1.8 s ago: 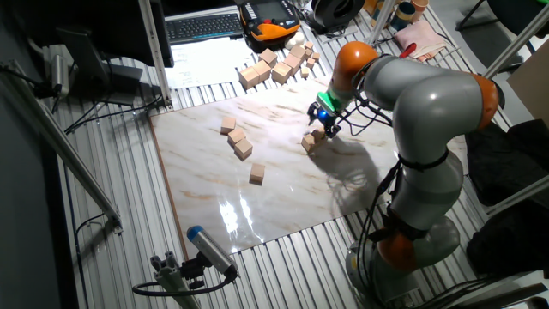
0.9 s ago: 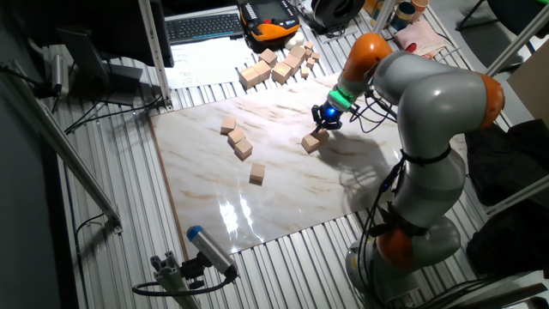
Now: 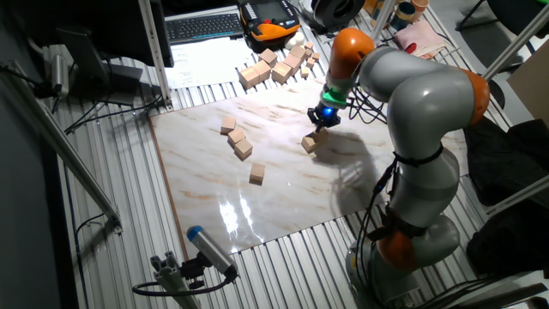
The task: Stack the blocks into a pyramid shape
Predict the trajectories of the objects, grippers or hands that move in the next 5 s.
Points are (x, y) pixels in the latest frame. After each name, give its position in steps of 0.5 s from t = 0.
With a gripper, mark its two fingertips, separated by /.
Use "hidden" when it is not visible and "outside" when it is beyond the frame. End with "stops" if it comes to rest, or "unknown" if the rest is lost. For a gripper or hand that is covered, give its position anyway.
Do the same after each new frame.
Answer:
gripper: (316, 130)/(316, 130) (312, 129)/(312, 129) (297, 135)/(304, 138) (286, 141)/(291, 143) (287, 142)/(287, 142) (288, 142)/(288, 142) (287, 142)/(287, 142) (277, 141)/(280, 141) (263, 148)/(274, 151) (250, 155)/(268, 158) (249, 159)/(267, 162)

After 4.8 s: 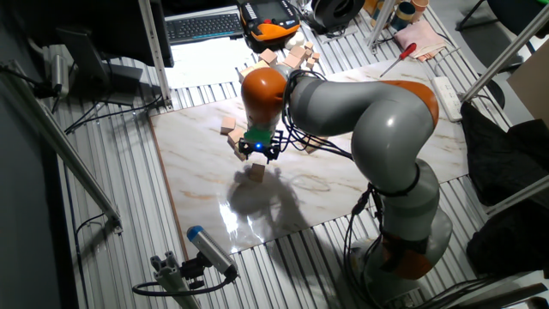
wooden cube: (257, 174) (257, 174) (257, 174) (257, 174) (257, 174) (257, 174) (257, 174) (257, 174) (257, 174) (256, 172) (262, 163)
gripper: (249, 157)/(267, 161) (249, 161)/(267, 164) (248, 162)/(266, 165) (247, 163)/(265, 165) (247, 163)/(265, 165) (247, 164)/(265, 165) (247, 163)/(265, 165) (247, 163)/(265, 165) (246, 169)/(264, 171) (250, 168)/(263, 169) (253, 163)/(265, 163)

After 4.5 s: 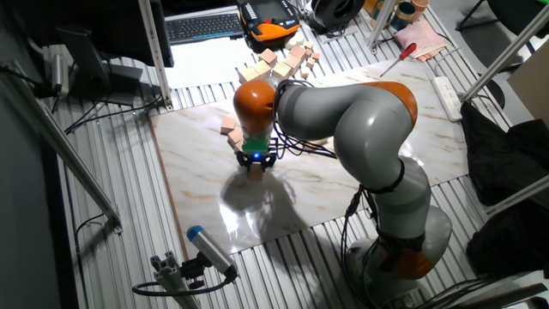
wooden cube: (256, 172) (262, 163) (268, 154) (273, 152) (279, 151) (284, 150) (285, 150) (286, 149) (287, 148) (293, 148) (299, 148)
gripper: (250, 168)/(263, 169) (253, 163)/(265, 163) (260, 152)/(273, 154) (273, 148)/(285, 151) (282, 145)/(293, 149) (281, 144)/(291, 150) (283, 144)/(293, 150) (283, 143)/(292, 151) (283, 143)/(292, 151) (291, 141)/(300, 149) (297, 141)/(306, 149)

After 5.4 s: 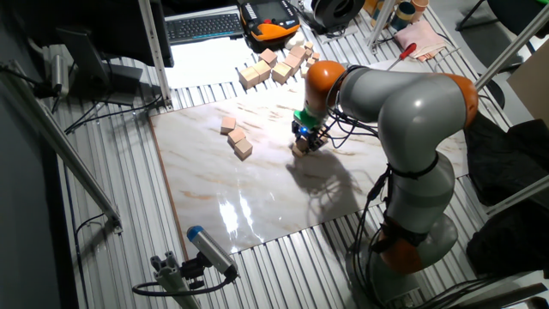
gripper: (298, 141)/(306, 149) (298, 140)/(306, 148) (297, 140)/(306, 148) (297, 139)/(307, 148) (293, 133)/(305, 145) (284, 135)/(293, 143) (281, 139)/(288, 146) (284, 142)/(285, 143) (285, 143)/(285, 143) (274, 141)/(279, 143) (258, 142)/(270, 149)

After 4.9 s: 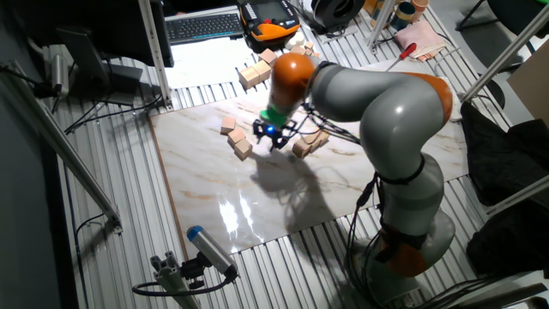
gripper: (261, 142)/(271, 148) (254, 138)/(267, 150) (254, 138)/(266, 150) (257, 142)/(262, 147) (260, 145)/(260, 145) (260, 144)/(260, 144) (255, 139)/(257, 147) (253, 133)/(254, 148) stops

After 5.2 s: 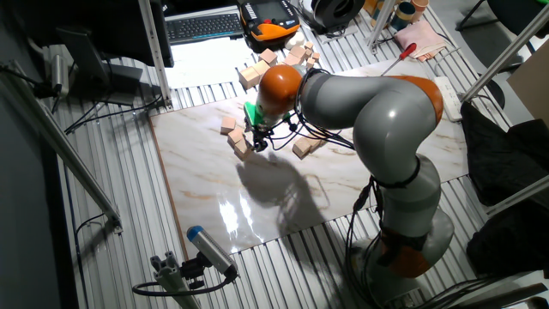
gripper: (248, 131)/(254, 147) (244, 134)/(252, 149) (242, 136)/(253, 149) (240, 138)/(253, 149) (237, 141)/(252, 151) (236, 143)/(250, 153) (234, 144)/(249, 154) (234, 144)/(248, 154) (235, 144)/(250, 153) stops

